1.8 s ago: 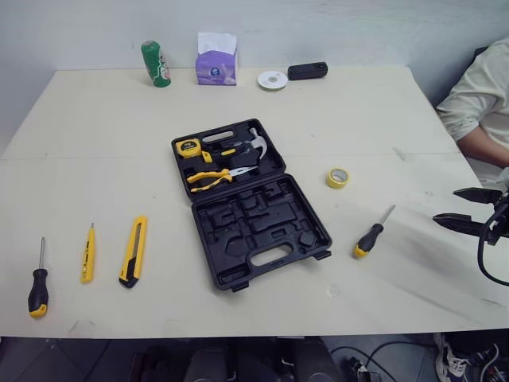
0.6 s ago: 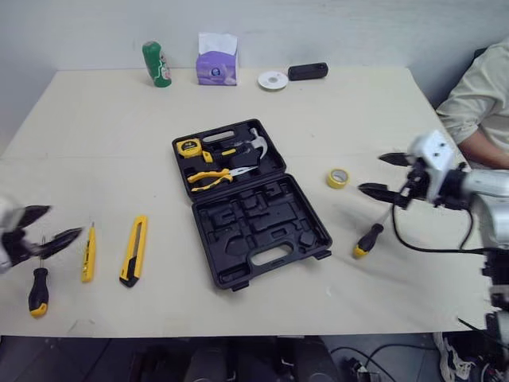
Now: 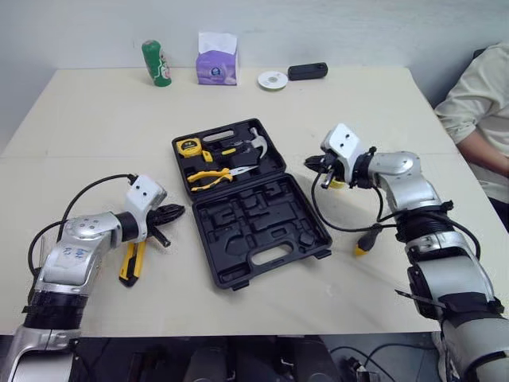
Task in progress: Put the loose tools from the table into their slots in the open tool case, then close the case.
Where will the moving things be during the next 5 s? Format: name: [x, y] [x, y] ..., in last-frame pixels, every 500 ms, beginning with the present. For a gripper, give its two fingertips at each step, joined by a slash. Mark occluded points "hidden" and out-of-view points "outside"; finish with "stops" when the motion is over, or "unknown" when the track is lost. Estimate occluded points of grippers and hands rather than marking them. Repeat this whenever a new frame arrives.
black plastic tool case: [248, 202] [247, 212] [246, 223] [245, 231] [244, 234] [243, 236] [243, 236] [243, 236] [244, 236] stops
black and yellow screwdriver: [40, 283] [40, 283] [41, 282] [41, 282] hidden hidden hidden hidden [44, 279] [49, 273] [55, 271]
left gripper: [183, 206]/[185, 209] [186, 210]/[187, 214] [189, 215]/[189, 218] [189, 218]/[189, 223] [178, 220]/[179, 225] [167, 222]/[170, 227] [114, 236]/[122, 242] [51, 253]/[64, 261] [1, 276]/[27, 281] [23, 290]/[66, 284] [47, 280]/[74, 277]
right gripper: [306, 160]/[304, 164] [303, 178]/[301, 182] [299, 196]/[298, 200] [300, 211]/[299, 215] [315, 211]/[314, 216] [331, 211]/[329, 218] [360, 203]/[352, 216] [392, 193]/[378, 214] [383, 182]/[367, 212] [286, 195]/[288, 238] [267, 203]/[274, 252]

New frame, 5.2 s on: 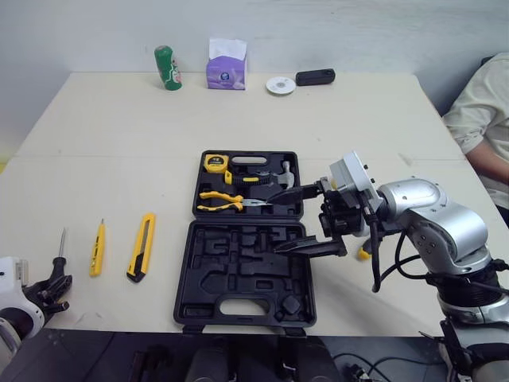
black and yellow screwdriver: [58, 270] [137, 243] [216, 216] [234, 229] stops
black and yellow screwdriver: [377, 237] hidden hidden hidden [388, 243] [388, 243] [388, 243] [386, 241] [384, 244] stops
yellow voltage tester pen: [98, 250] [100, 248] [101, 246] [102, 246] hidden hidden hidden [104, 245] [106, 245] stops
left gripper: [54, 276]/[70, 276] [128, 246]/[138, 253] [202, 216]/[206, 230] [223, 225]/[222, 236] [226, 225]/[225, 236] [225, 223]/[224, 241] [233, 218]/[234, 229] [236, 220]/[236, 226] stops
right gripper: [266, 201]/[273, 250] [288, 206]/[288, 251] [310, 211]/[304, 253] [319, 218]/[305, 258] [323, 224]/[306, 260] [324, 224]/[306, 260] [321, 222]/[305, 259] [319, 221]/[304, 257] [317, 224]/[302, 259] [317, 227]/[302, 262] [313, 228]/[300, 264]

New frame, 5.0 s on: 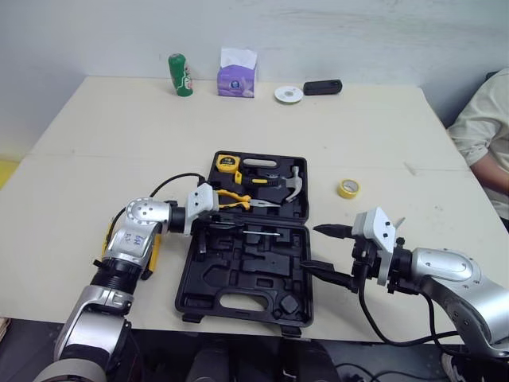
yellow voltage tester pen: [108, 247] [108, 247] [108, 250] hidden [105, 245] [99, 250] stops
yellow utility knife: [151, 247] [151, 247] [151, 249] [144, 248] [148, 245] [143, 248] stops
left gripper: [238, 223]/[238, 227] [239, 225]/[238, 229] [237, 224]/[236, 229] [219, 213]/[226, 231] [25, 249]/[67, 254] [0, 251]/[11, 256] [122, 216]/[133, 242] [235, 191]/[236, 240] [273, 196]/[263, 253] [271, 190]/[264, 245] [263, 194]/[257, 247]
right gripper: [313, 228]/[300, 264] [313, 228]/[300, 264] [313, 224]/[299, 259] [335, 214]/[319, 247] [431, 221]/[410, 244] [499, 232]/[468, 251] [436, 238]/[401, 251] [394, 243]/[358, 244] [386, 246]/[354, 247] [392, 251]/[373, 250] [385, 245]/[369, 247]

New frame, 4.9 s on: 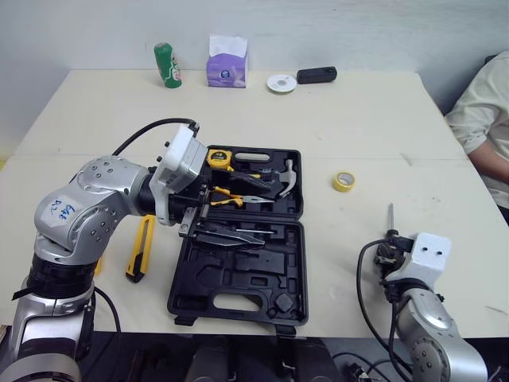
black and yellow screwdriver: [392, 240] [320, 228] [276, 233] [260, 243] stops
left gripper: [272, 188]/[265, 243] [226, 220]/[223, 265] [204, 232]/[202, 273] [201, 230]/[200, 270] [208, 226]/[208, 265] [217, 225]/[216, 264] [222, 226]/[219, 264] [225, 223]/[222, 262] [185, 231]/[184, 264] [82, 252]/[84, 270] [9, 268]/[18, 273]
right gripper: [399, 249]/[382, 248] [327, 229]/[320, 240] [282, 229]/[281, 245] [266, 236]/[265, 254] [256, 225]/[254, 253] [249, 223]/[246, 248] [251, 236]/[250, 243] [251, 239]/[249, 245] [290, 232]/[283, 240] [381, 213]/[363, 228] [439, 194]/[413, 216]

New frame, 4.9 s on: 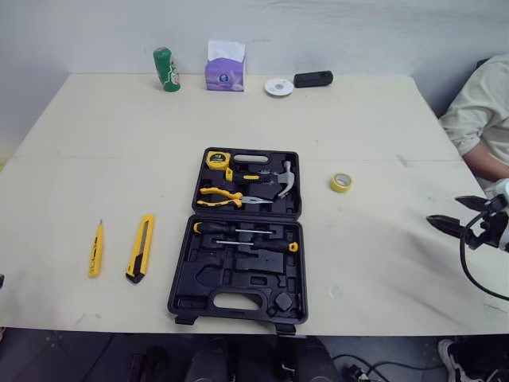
yellow voltage tester pen: [97, 250] [98, 249] [103, 245] [106, 240] [143, 237] [213, 246] [226, 251] stops
yellow utility knife: [141, 248] [142, 248] [147, 246] [150, 244] [147, 245] stops
left gripper: [0, 269]/[3, 275] [46, 262]/[79, 263] [76, 253]/[104, 253] [97, 245]/[112, 245] [136, 236]/[145, 244] [202, 240]/[204, 253] [216, 243]/[216, 257] [227, 236]/[224, 260] [230, 237]/[227, 255] [232, 242]/[230, 247] [235, 244]/[233, 248]
right gripper: [455, 198]/[426, 218] [375, 178]/[357, 208] [309, 180]/[305, 222] [259, 185]/[267, 237] [270, 196]/[276, 246] [287, 219]/[288, 266] [293, 229]/[291, 273] [296, 231]/[293, 276] [298, 230]/[293, 275] stops

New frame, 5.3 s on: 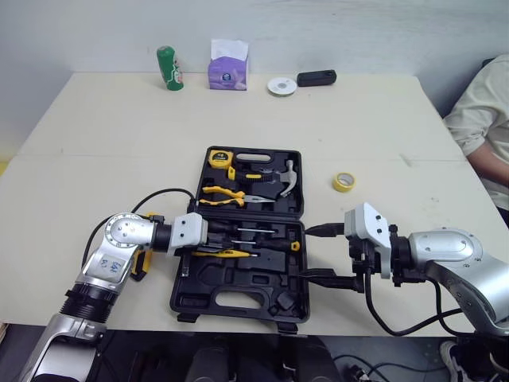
yellow utility knife: [142, 247] [142, 247] [138, 250] [145, 245] [143, 246] [150, 241] [181, 222] [223, 259] [236, 276] [240, 278] [243, 278]
left gripper: [234, 244]/[231, 248] [235, 232]/[224, 247] [129, 225]/[161, 241] [86, 295]/[129, 289] [113, 256]/[150, 258] [138, 247]/[157, 250] [167, 225]/[181, 237] [211, 251]/[213, 272] [223, 262]/[222, 285] [235, 255]/[227, 286] [245, 247]/[231, 286]
right gripper: [303, 232]/[297, 275] [301, 219]/[295, 261] [275, 192]/[274, 232] [255, 193]/[260, 234] [259, 199]/[262, 240] [268, 206]/[268, 247] [291, 223]/[291, 265] [312, 246]/[308, 288] [323, 257]/[315, 299] [324, 251]/[314, 292] [324, 244]/[313, 285]

